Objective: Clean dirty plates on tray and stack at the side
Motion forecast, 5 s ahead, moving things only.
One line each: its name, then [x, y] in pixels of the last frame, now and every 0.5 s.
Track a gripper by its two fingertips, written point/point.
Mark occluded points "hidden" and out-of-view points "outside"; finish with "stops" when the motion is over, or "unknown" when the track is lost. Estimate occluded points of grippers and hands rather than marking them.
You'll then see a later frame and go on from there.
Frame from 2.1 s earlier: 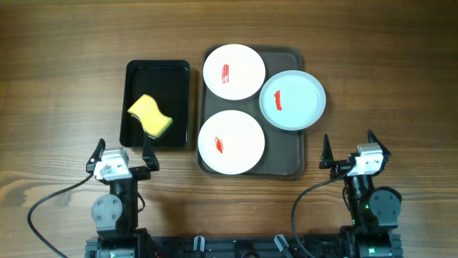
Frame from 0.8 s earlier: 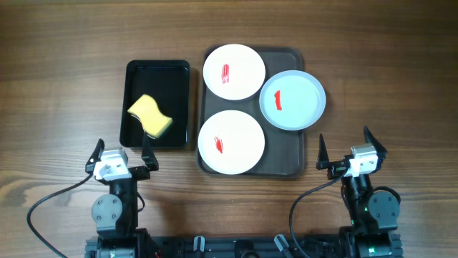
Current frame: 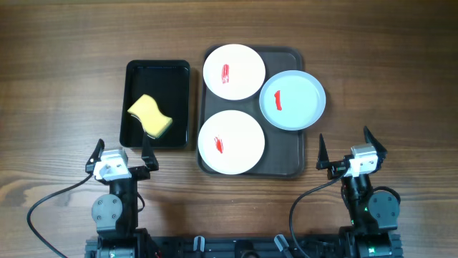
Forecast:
robot's left gripper: [103, 140]/[143, 134] [103, 140]/[143, 134] [121, 132]/[160, 136] [139, 124]/[177, 142] [138, 104]/[174, 115] [142, 105]/[177, 115] [145, 116]/[177, 120] [137, 120]/[169, 113] [131, 137]/[163, 125] [140, 136]/[166, 120] [137, 118]/[154, 102]
robot's right gripper: [322, 135]/[363, 127] [322, 135]/[363, 127] [301, 146]/[337, 126] [302, 161]/[341, 128] [302, 137]/[334, 109] [293, 148]/[317, 116] [291, 144]/[311, 125] [260, 163]/[287, 147] [246, 145]/[273, 142] [252, 134]/[280, 134] [252, 134]/[279, 134]

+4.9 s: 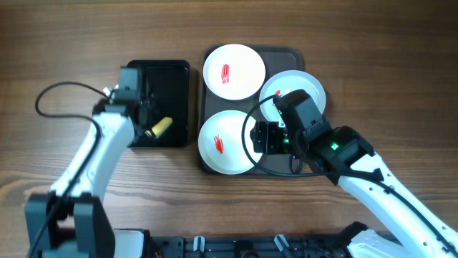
yellow sponge: [150, 116] [150, 117] [150, 117] [150, 122] [150, 125] [150, 126] [155, 123] [159, 118] [160, 115] [160, 114] [155, 116]
robot's left gripper: [139, 126]/[157, 111] [143, 118]/[160, 103] [154, 119]/[154, 119] [147, 127]/[176, 112] [144, 132]/[175, 118] [141, 134]/[163, 121] [156, 134]/[156, 134] [165, 117]/[174, 113] [151, 125]/[160, 118] [154, 128]/[162, 121] [156, 129]/[156, 129]

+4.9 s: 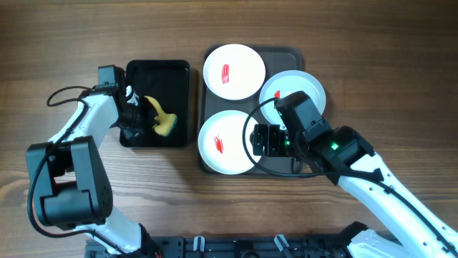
yellow sponge: [158, 115] [144, 120] [148, 126] [155, 126] [156, 125] [157, 125] [159, 125] [154, 124] [150, 123] [147, 123] [157, 121]
robot's left gripper: [156, 125]/[156, 125] [140, 125]/[140, 125] [146, 127]/[146, 127] [157, 127]/[157, 127] [148, 121]/[148, 121] [139, 130]/[151, 124] [152, 132]/[163, 123] [157, 131]/[157, 131] [147, 125]/[147, 125] [143, 123]/[143, 123] [156, 121]/[156, 121]

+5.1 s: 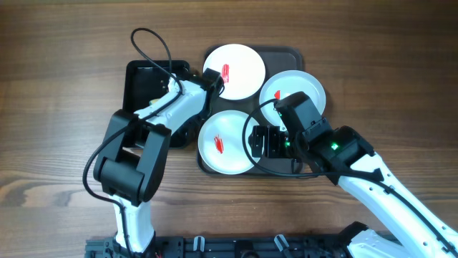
yellow sponge: [159, 120] [172, 122] [185, 124] [189, 124] [191, 126] [198, 130] [205, 131] [213, 130] stops
black water tub: [155, 104] [155, 105] [160, 105] [162, 105] [165, 106] [172, 109] [178, 111] [183, 113] stops
dark gray tray: [252, 111] [252, 111] [252, 111] [252, 111] [255, 111] [261, 110] [266, 109] [270, 109] stops
white plate with red smear: [234, 72] [234, 72] [234, 72] [234, 72] [236, 72] [240, 73] [243, 73] [245, 74] stops
white plate with red smear: [231, 142] [231, 142] [231, 142] [231, 142] [235, 142] [243, 143] [250, 143] [256, 143] stops
light blue plate with red smear: [293, 100] [293, 100] [293, 100] [293, 100] [295, 99] [300, 96] [305, 94] [308, 92] stops
robot's left gripper: [158, 121]/[158, 121] [168, 123]/[168, 123] [183, 125]/[183, 125] [182, 126]/[188, 128] [183, 131]/[192, 134] [193, 132]/[206, 135] [205, 133]/[219, 134] [215, 131]/[229, 130] [224, 131]/[239, 130] [217, 128]/[235, 126] [220, 127]/[226, 126]

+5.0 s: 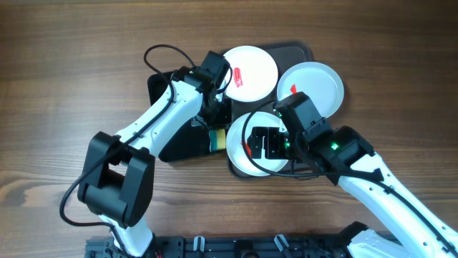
yellow sponge: [215, 129] [212, 130] [210, 130] [210, 130] [210, 130] [210, 130] [186, 136] [176, 137] stops
robot's left gripper: [220, 127]/[226, 126] [225, 122]/[225, 122] [214, 119]/[225, 118] [185, 120]/[207, 111] [200, 132]/[209, 128] [207, 130]/[207, 130] [187, 119]/[187, 119] [189, 123]/[189, 123] [164, 126]/[173, 121] [162, 132]/[179, 124] [163, 139]/[179, 132]

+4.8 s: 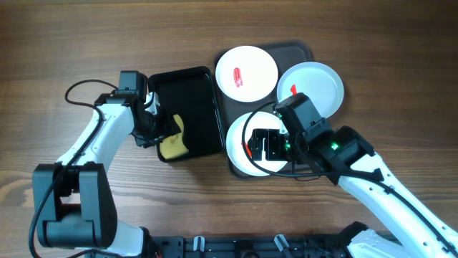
yellow sponge: [172, 138] [172, 138] [167, 138] [167, 139] [167, 140] [173, 126] [185, 122] [196, 120] [203, 118] [210, 117] [220, 115]
robot's left gripper: [163, 140]/[179, 132] [162, 139]/[178, 132] [157, 137]/[176, 130] [154, 144]/[173, 139] [163, 141]/[163, 141] [172, 125]/[172, 125] [183, 122]/[183, 122] [198, 120]/[198, 120] [201, 119]/[201, 119] [207, 118]/[207, 118] [219, 116]/[219, 116]
robot's right gripper: [250, 145]/[284, 145] [249, 145]/[284, 145] [249, 145]/[284, 145] [249, 145]/[283, 145] [249, 145]/[283, 145] [251, 138]/[286, 138] [268, 135]/[290, 139] [276, 139]/[292, 143] [277, 138]/[289, 140] [284, 134]/[298, 137] [290, 143]/[292, 143]

